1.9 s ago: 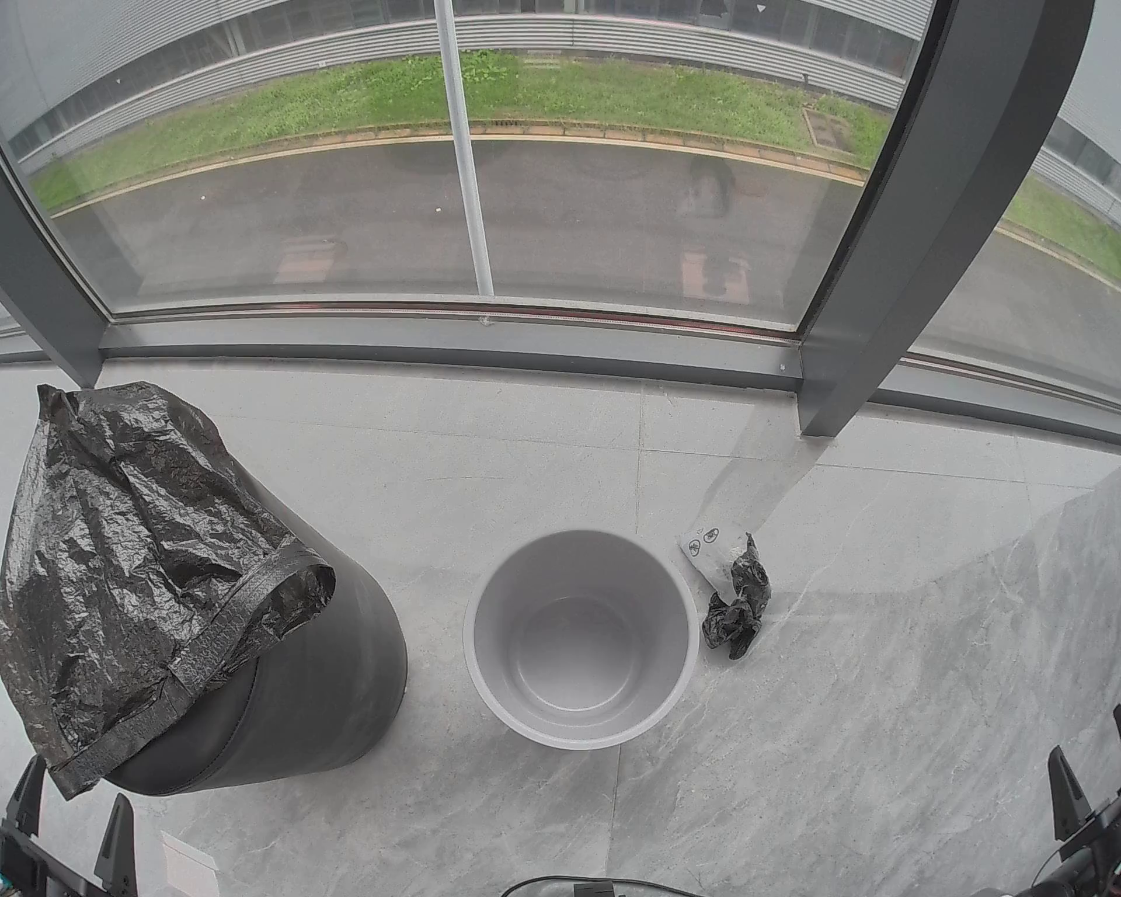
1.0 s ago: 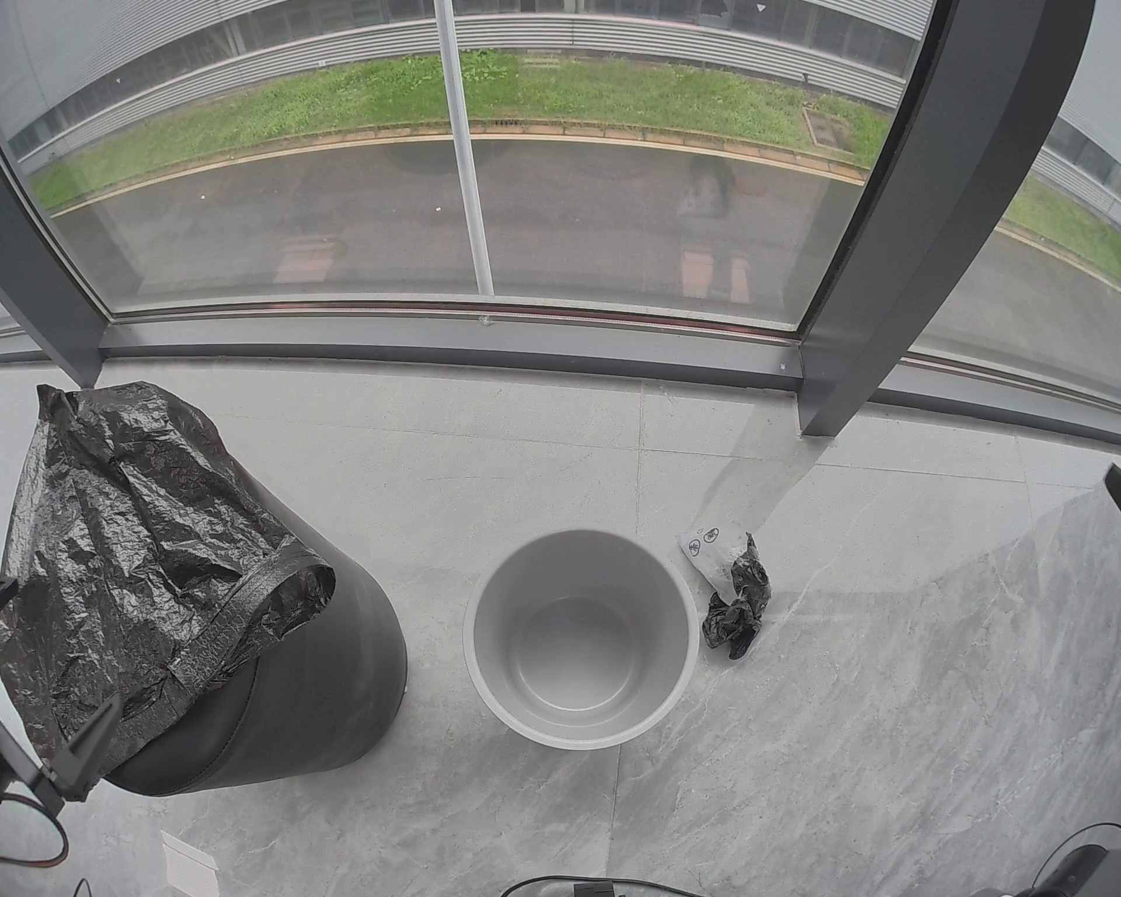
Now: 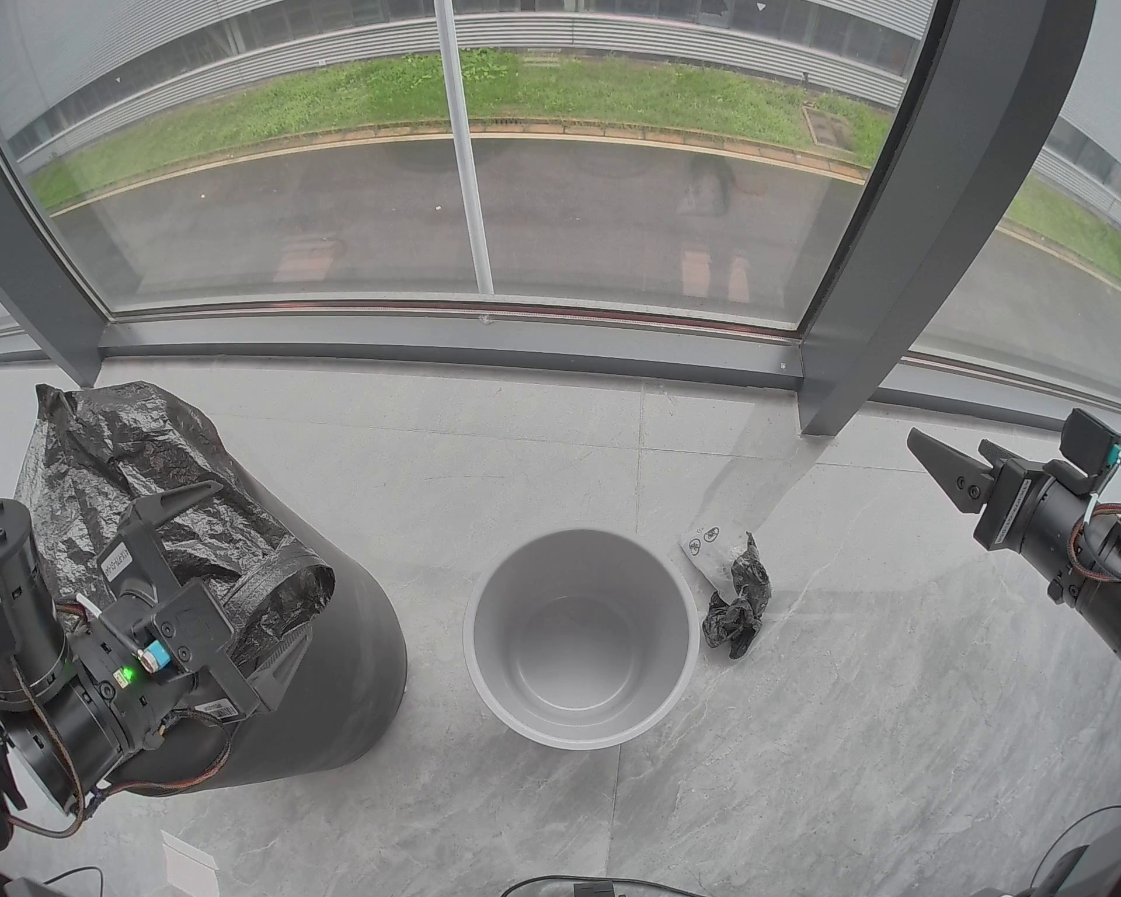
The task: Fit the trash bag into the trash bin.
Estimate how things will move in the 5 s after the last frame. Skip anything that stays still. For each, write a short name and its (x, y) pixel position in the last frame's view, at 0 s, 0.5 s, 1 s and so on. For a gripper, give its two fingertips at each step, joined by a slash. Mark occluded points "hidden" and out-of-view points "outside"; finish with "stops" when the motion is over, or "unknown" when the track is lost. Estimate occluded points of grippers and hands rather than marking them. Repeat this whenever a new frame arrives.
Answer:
black trash bag: (144, 575) (144, 575) (144, 575) (144, 573) (144, 573) (141, 570) (155, 545) (214, 482) (228, 426) (214, 359) (372, 305)
robot's left gripper: (229, 500)/(311, 634) (220, 507)/(299, 632) (218, 479)/(297, 589) (203, 468)/(279, 575) (202, 468)/(278, 575) (238, 527)/(242, 532) (246, 479)/(251, 483) (278, 278)/(283, 277) (254, 194)/(255, 188) (218, 117)/(218, 110) (392, 68)/(394, 61)
robot's right gripper: (917, 436)/(984, 447) (914, 441)/(981, 452) (918, 440)/(985, 451) (920, 439)/(986, 451) (921, 439)/(987, 451) (921, 439)/(987, 451) (921, 439)/(987, 451) (918, 445)/(984, 456) (893, 470)/(961, 473) (827, 473)/(905, 460) (658, 526)/(771, 469)

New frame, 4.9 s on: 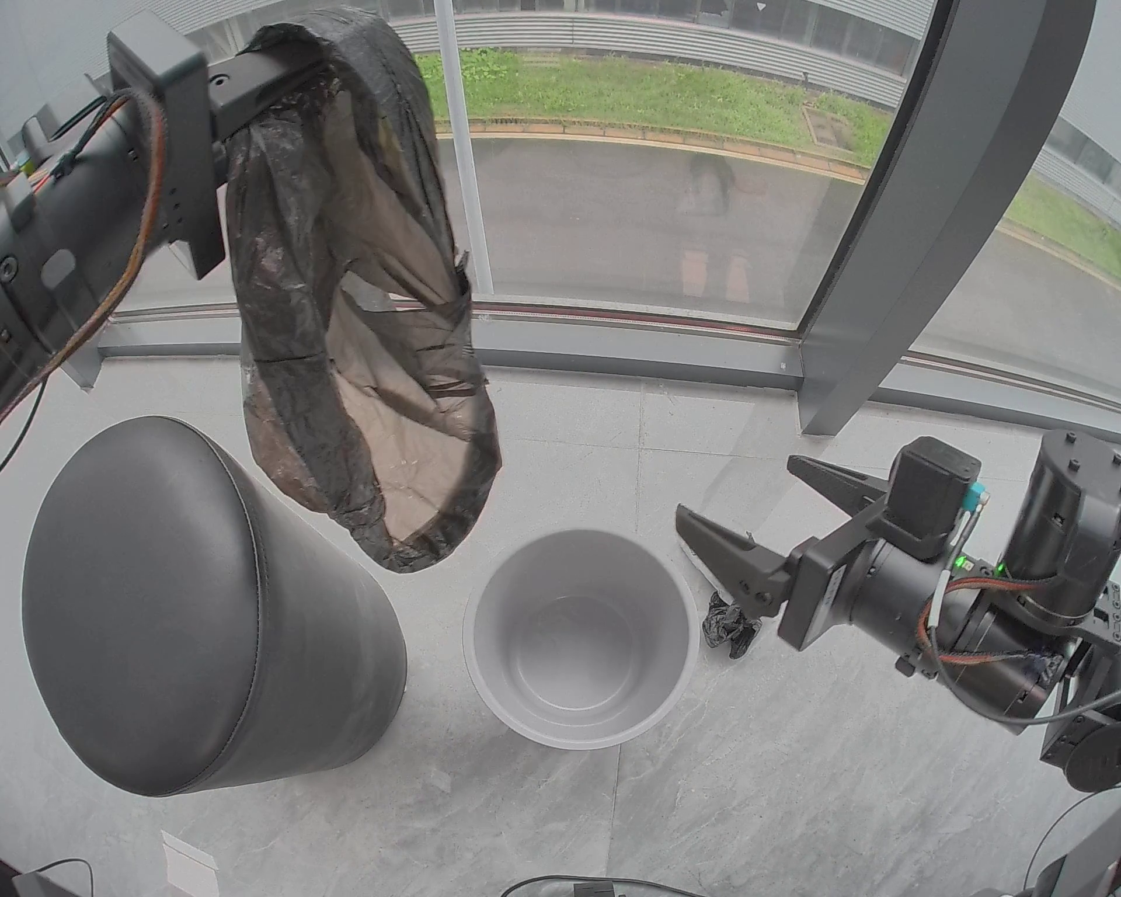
black trash bag: (359, 301) (424, 319) (398, 317) (373, 312) (356, 308) (367, 337) (409, 439) (480, 519) (536, 617) (552, 676) (562, 711)
robot's left gripper: (369, 62)/(371, 55) (429, 60)/(431, 52) (423, 42)/(424, 33) (406, 33)/(408, 24) (393, 30)/(393, 21) (389, 54)/(390, 45) (388, 171)/(387, 163) (370, 298)/(367, 291) (431, 450)/(430, 445) (447, 566)/(447, 562) (480, 614)/(481, 611)
robot's right gripper: (686, 512)/(792, 465) (544, 559)/(667, 491) (474, 552)/(593, 484) (424, 529)/(545, 468) (460, 519)/(475, 511) (473, 574)/(478, 571) (540, 685)/(545, 681) (616, 666)/(619, 663) (664, 700)/(666, 697) (672, 752)/(674, 750) (651, 770)/(653, 769)

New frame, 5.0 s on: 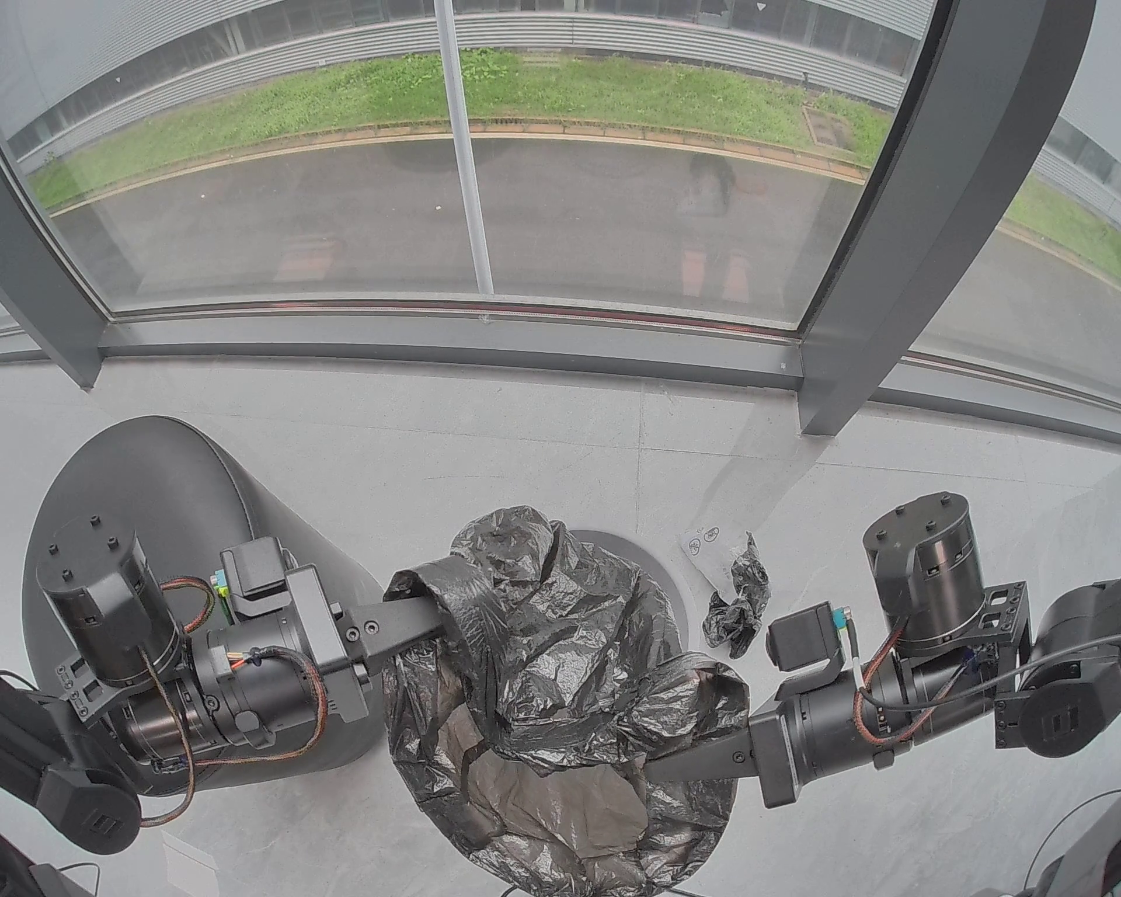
black trash bag: (562, 711) (564, 692) (565, 673) (569, 656) (574, 641) (580, 625) (583, 643) (586, 651) stops
robot's left gripper: (480, 614)/(481, 611) (506, 631)/(507, 629) (497, 630)/(498, 628) (506, 603)/(507, 601) (513, 558)/(514, 555) (514, 560)/(515, 557) (506, 599)/(507, 597) (515, 621)/(516, 619) (502, 656)/(505, 655) (517, 625)/(521, 624) (504, 621)/(508, 621)
robot's right gripper: (651, 770)/(653, 769) (622, 762)/(625, 760) (630, 702)/(633, 701) (625, 652)/(628, 651) (639, 612)/(642, 612) (647, 621)/(649, 621) (666, 661)/(669, 661) (670, 669)/(672, 668) (671, 671)/(673, 671) (676, 677)/(678, 677) (689, 688)/(692, 688)

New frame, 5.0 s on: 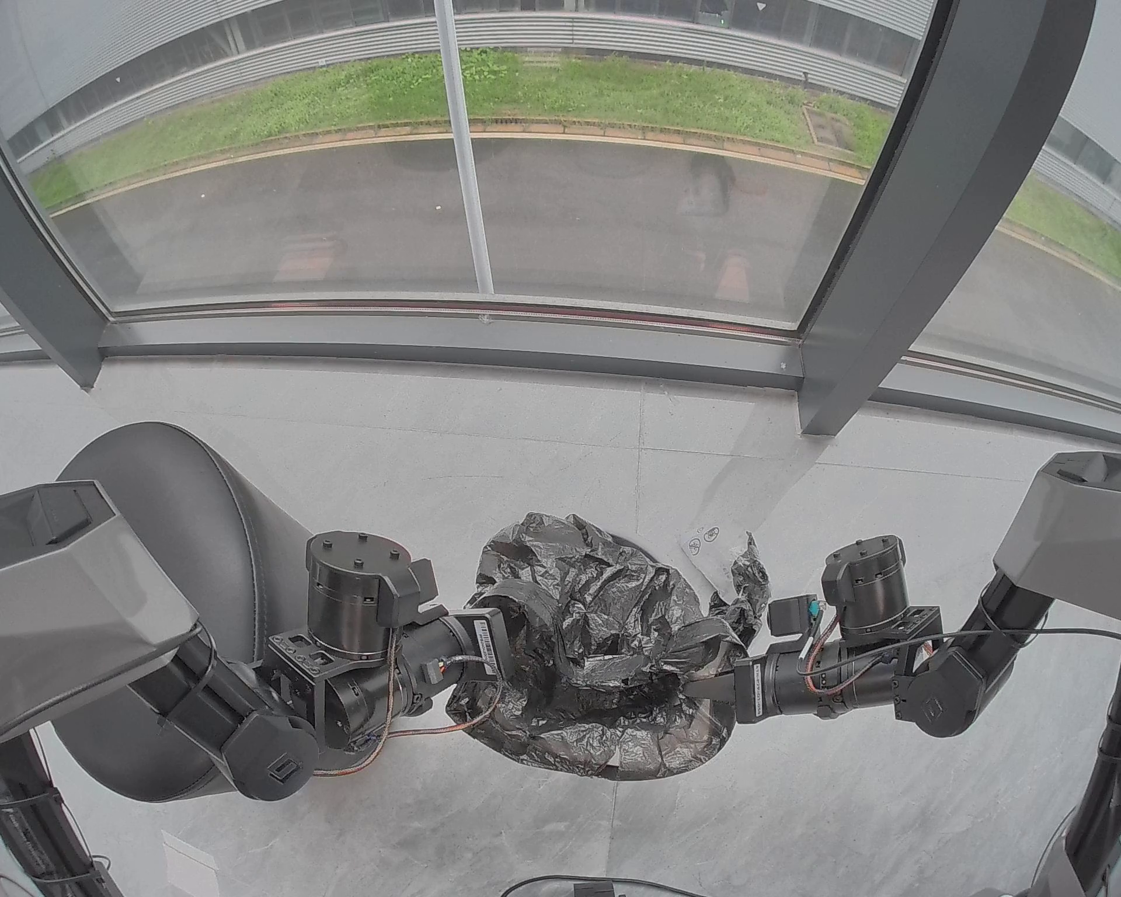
robot's left gripper: (504, 621)/(508, 621) (498, 634)/(502, 634) (496, 634)/(500, 634) (495, 655)/(498, 655) (504, 652)/(508, 652) (505, 636)/(509, 635) (506, 627)/(510, 626) (499, 620)/(502, 619) (499, 619)/(502, 619) (498, 617)/(502, 616) (498, 605)/(502, 604)
robot's right gripper: (689, 688)/(692, 688) (695, 694)/(698, 694) (699, 703)/(702, 702) (702, 718)/(704, 717) (699, 711)/(701, 710) (697, 676)/(700, 675) (697, 654)/(699, 654) (703, 636)/(705, 635) (680, 641)/(737, 631) (723, 577)/(777, 571) (639, 619)/(709, 585)

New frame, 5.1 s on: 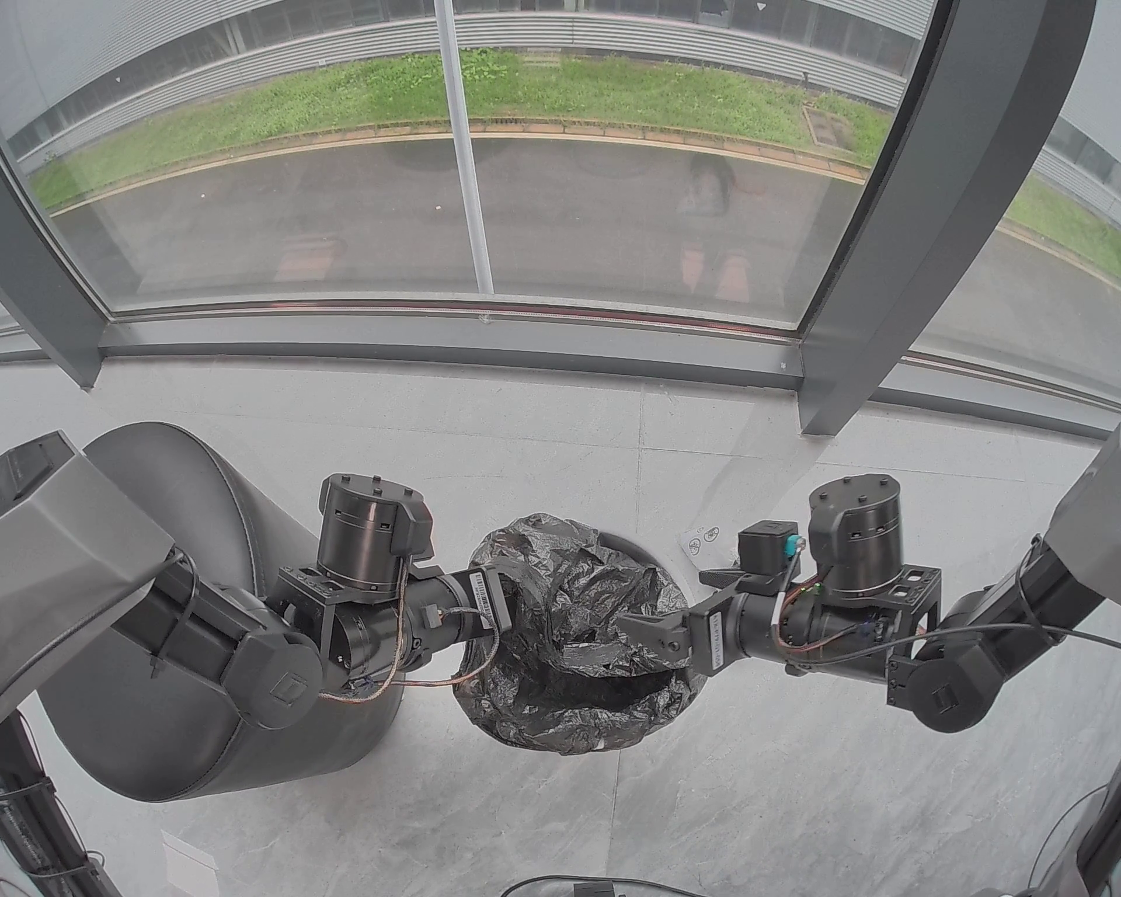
robot's left gripper: (498, 601)/(502, 600) (499, 592)/(502, 591) (498, 592)/(502, 591) (500, 593)/(504, 592) (498, 595)/(502, 594) (496, 589)/(500, 588) (470, 549)/(474, 549) (466, 568)/(470, 568) stops
robot's right gripper: (624, 618)/(702, 579) (557, 687)/(634, 618) (574, 695)/(646, 631) (577, 683)/(636, 630) (621, 640)/(624, 637) (645, 579)/(649, 577) (649, 538)/(653, 536) (660, 515)/(663, 512) (658, 518)/(661, 516) (612, 533)/(688, 487) (580, 548)/(667, 494)

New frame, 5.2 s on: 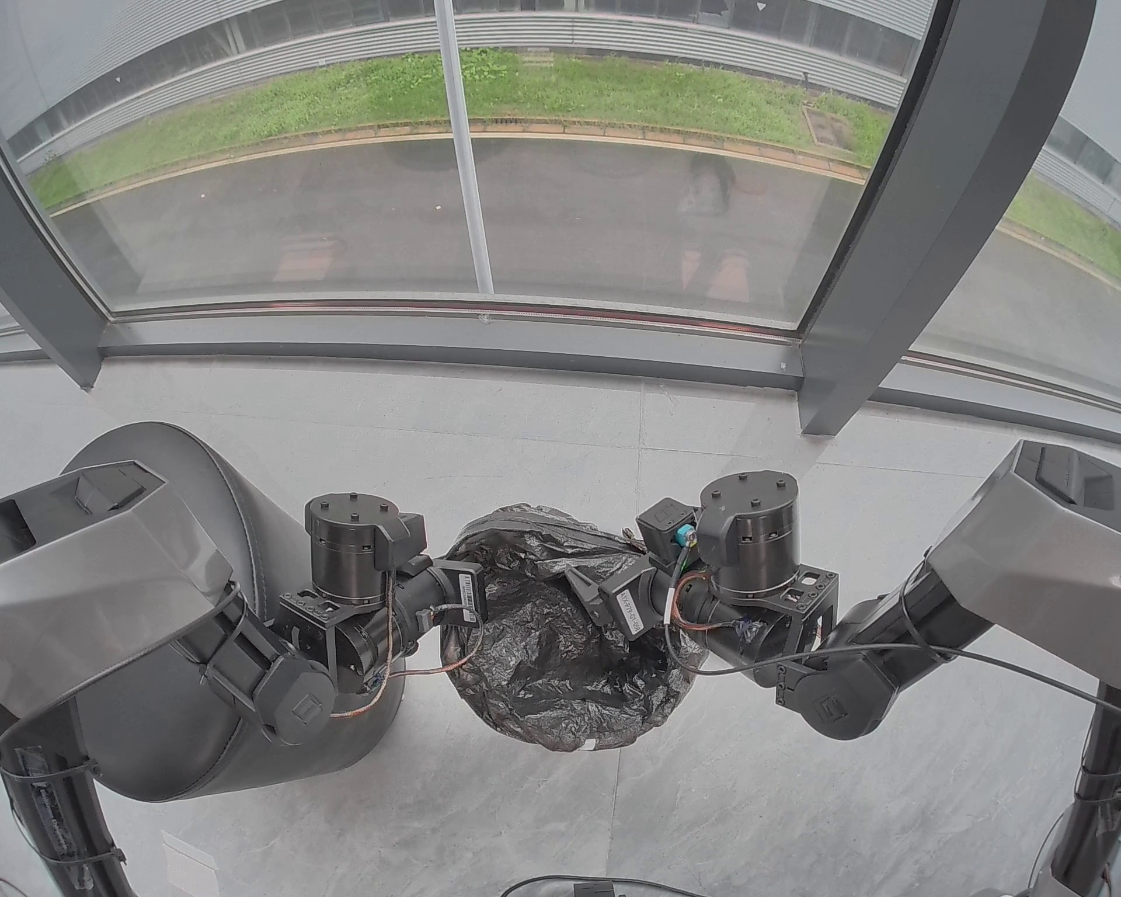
robot's left gripper: (469, 565)/(473, 565) (469, 564)/(473, 565) (462, 558)/(466, 558) (462, 558)/(465, 558) (456, 559)/(459, 559) (454, 546)/(458, 546) (455, 546)/(458, 547) (458, 552)/(462, 553) (472, 559)/(476, 560) stops
robot's right gripper: (574, 568)/(661, 512) (577, 577)/(659, 525) (593, 546)/(673, 502) (582, 578)/(666, 529) (598, 549)/(683, 506) (588, 557)/(674, 512) (583, 563)/(669, 517) (596, 546)/(681, 504) (610, 534)/(694, 495) stops

